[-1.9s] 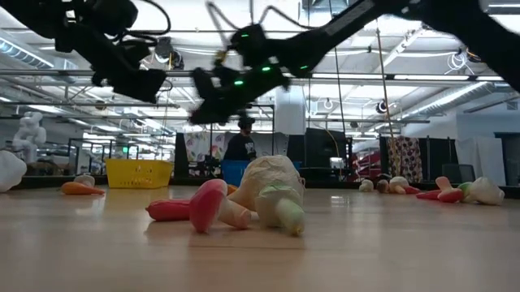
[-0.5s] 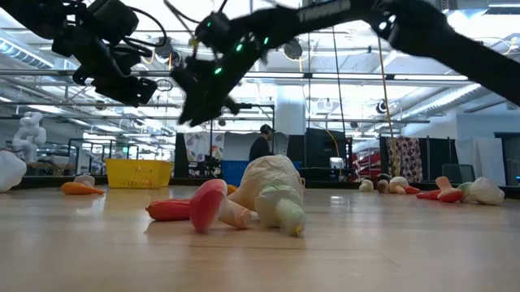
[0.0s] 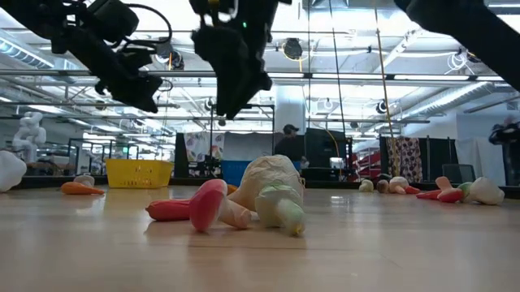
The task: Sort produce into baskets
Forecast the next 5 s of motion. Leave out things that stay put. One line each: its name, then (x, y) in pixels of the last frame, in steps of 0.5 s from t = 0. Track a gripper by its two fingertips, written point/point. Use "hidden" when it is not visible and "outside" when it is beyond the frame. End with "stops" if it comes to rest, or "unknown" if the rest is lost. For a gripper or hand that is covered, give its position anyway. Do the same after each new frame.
orange toy carrot: (236, 192) (236, 192) (236, 192) (236, 192) (226, 184) (178, 144) (149, 120) hidden hidden hidden hidden
robot's left gripper: (151, 110)/(157, 112) (148, 93)/(153, 92) (139, 67)/(143, 65) (139, 68)/(143, 65) (139, 68)/(143, 65) (139, 69)/(143, 66) (140, 69)/(144, 66) (147, 71)/(152, 69) (154, 73)/(158, 70) stops
robot's right gripper: (221, 116)/(229, 119) (226, 158)/(232, 155) (220, 181)/(228, 177) (223, 201)/(230, 197) (225, 200)/(227, 199) (177, 159)/(178, 159) (150, 104)/(151, 104) (156, 116)/(157, 117) (154, 128)/(156, 129) (152, 134)/(155, 135) (151, 133)/(156, 134)

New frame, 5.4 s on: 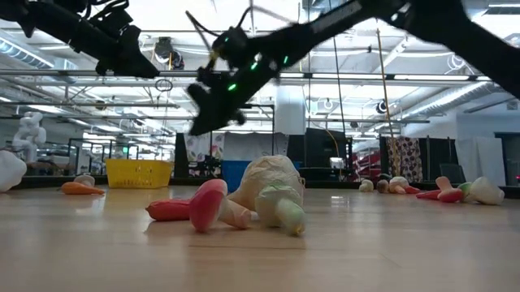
red toy chili pepper: (433, 195) (433, 195) (433, 195) (433, 195) (434, 195) (414, 186) (338, 145) (231, 116) (170, 127) (146, 141) hidden
robot's right gripper: (191, 131)/(195, 132) (303, 105)/(305, 107) (387, 132)/(390, 133) (430, 188)/(439, 188) (427, 197)/(435, 197) (432, 206)/(432, 206) (327, 152)/(327, 152) (230, 93)/(231, 94) (157, 115)/(157, 115) (139, 134)/(139, 135) (137, 135)/(142, 138)

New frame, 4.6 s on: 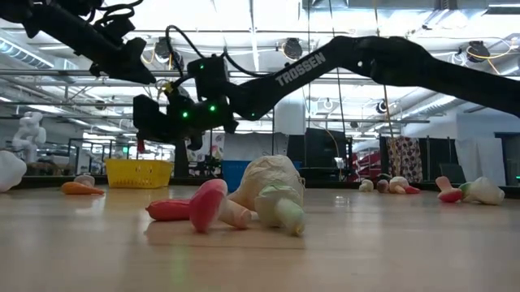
red toy chili pepper: (180, 210) (180, 210) (180, 210) (180, 210) (180, 210) (180, 210) (180, 210) (180, 210) (180, 207) (162, 167) (153, 124)
pink-capped toy mushroom: (217, 208) (217, 208) (217, 208) (217, 208) (217, 208) (217, 208) (217, 208) (235, 211) (297, 218) (348, 215) (356, 210)
robot's left gripper: (149, 82)/(155, 82) (149, 82)/(155, 82) (149, 84)/(154, 84) (149, 84)/(154, 83) (149, 84)/(155, 83) (149, 85)/(154, 84) (148, 92)/(153, 91) (154, 92)/(157, 89) (154, 91)/(158, 88) (153, 92)/(156, 90) (149, 94)/(153, 93)
robot's right gripper: (138, 134)/(140, 134) (136, 136)/(142, 138) (164, 133)/(170, 133) (233, 106)/(236, 111) (163, 94)/(162, 102) (152, 114)/(151, 129) (155, 165)/(156, 167) (160, 202)/(164, 198) (170, 214)/(172, 209) (135, 157)/(136, 156) (145, 108)/(147, 107)

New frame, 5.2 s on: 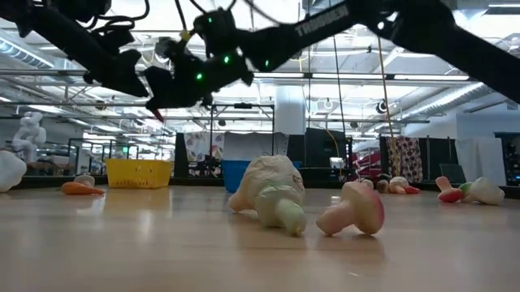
red toy chili pepper: (155, 112) (152, 131) hidden hidden hidden hidden hidden hidden hidden hidden hidden
orange toy carrot: (80, 189) (80, 189) (80, 189) (80, 189) (80, 189) (81, 189) (84, 189) (103, 165) hidden hidden hidden
robot's right gripper: (148, 106)/(149, 106) (144, 130)/(145, 131) (143, 131)/(150, 133) (119, 136)/(128, 137) (92, 151)/(102, 152) (83, 187)/(100, 186) (90, 200)/(96, 199) (110, 173)/(110, 173) (138, 140)/(138, 140) (149, 134)/(150, 135) (146, 141)/(155, 142)

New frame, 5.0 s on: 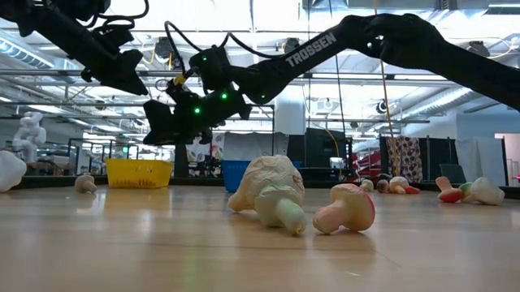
red toy chili pepper: (410, 191) (410, 191) (410, 191) (410, 191) (410, 191) (410, 191) (411, 191) (414, 190) (411, 186) (413, 167) (293, 124)
robot's left gripper: (141, 94)/(147, 94) (142, 94)/(148, 94) (143, 97)/(148, 96) (144, 99)/(150, 99) (151, 88)/(157, 87) stops
robot's right gripper: (146, 141)/(155, 142) (201, 138)/(206, 139) (313, 133)/(315, 134) (400, 141)/(399, 139) (434, 179)/(426, 176) (424, 183)/(417, 179) (423, 184)/(415, 180) (430, 199)/(421, 195) (423, 193)/(422, 193) (432, 170)/(432, 170) (295, 129)/(295, 129)

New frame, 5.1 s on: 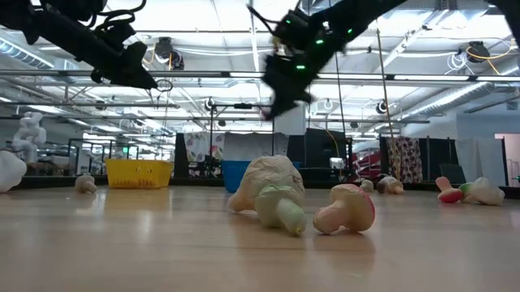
red toy chili pepper: (266, 114) (183, 122) (153, 141) hidden hidden hidden hidden hidden hidden hidden hidden
robot's left gripper: (151, 87)/(157, 86) (141, 89)/(148, 90) (141, 89)/(147, 90) (142, 90)/(148, 90) (150, 110)/(155, 107) (154, 93)/(156, 87) (125, 99)/(122, 93) (110, 147)/(104, 147) (102, 175)/(93, 176) (94, 183)/(84, 185) (90, 191)/(79, 193)
robot's right gripper: (265, 121)/(265, 121) (173, 127)/(173, 127) (149, 142)/(151, 142) (147, 137)/(154, 140) (231, 94)/(233, 96) (275, 38)/(275, 39) (308, 10)/(307, 12) (325, 0)/(324, 3) stops

